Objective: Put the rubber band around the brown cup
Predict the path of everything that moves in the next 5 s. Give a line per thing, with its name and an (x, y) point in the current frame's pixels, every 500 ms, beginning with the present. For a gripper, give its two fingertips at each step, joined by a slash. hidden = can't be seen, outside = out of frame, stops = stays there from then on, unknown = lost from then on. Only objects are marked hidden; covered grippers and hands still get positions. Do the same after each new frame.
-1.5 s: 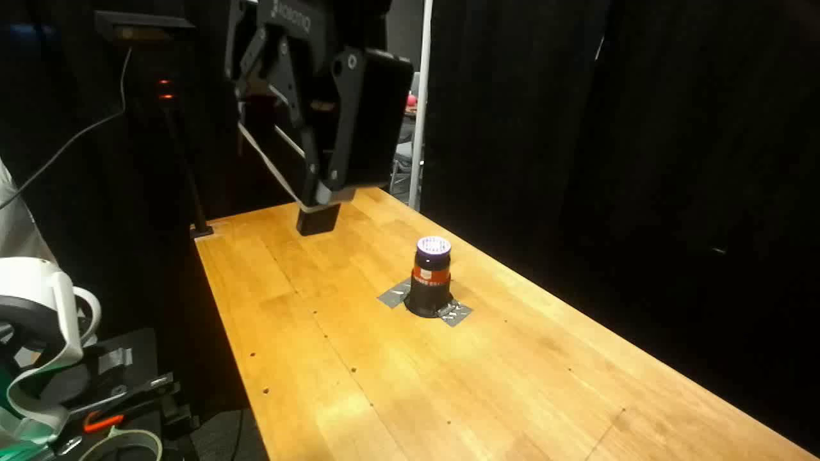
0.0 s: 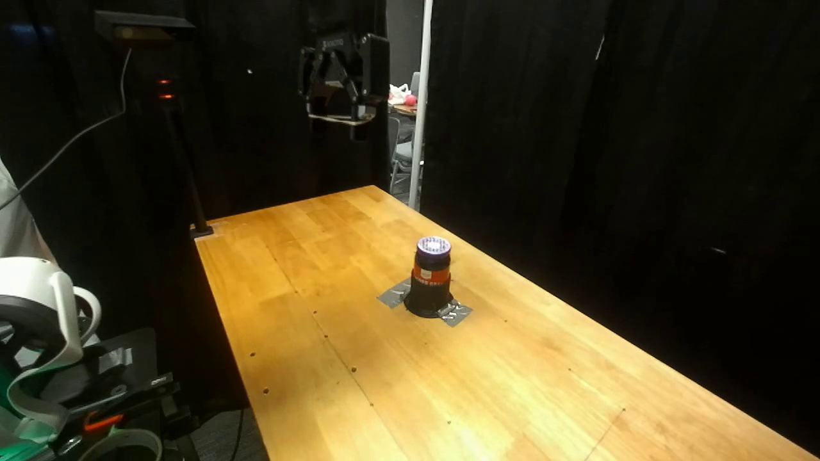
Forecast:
rubber band: (340, 119) (392, 167) (426, 204) (443, 233) (445, 246) (445, 256) (436, 254) (425, 259) (420, 265) stops
gripper: (363, 141)/(323, 136) (417, 186)/(385, 179) (447, 221)/(418, 208) (456, 245)/(429, 228) (459, 258)/(434, 240) (458, 270)/(432, 251) (446, 269)/(418, 249) (434, 280)/(406, 255) (424, 289)/(403, 269) (415, 282)/(410, 278) (407, 278)/(403, 275)

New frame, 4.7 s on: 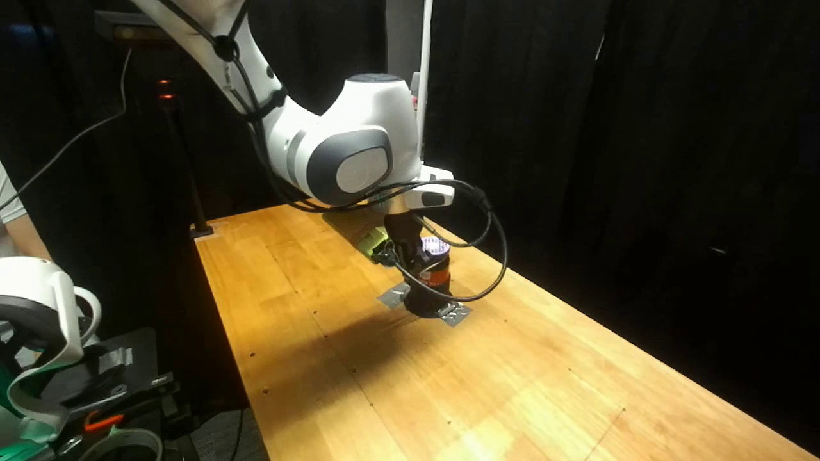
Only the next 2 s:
gripper: (411, 281)/(409, 279) (405, 274)/(401, 271) (401, 264)/(398, 261) (412, 258)/(409, 255) (408, 249)/(405, 246)

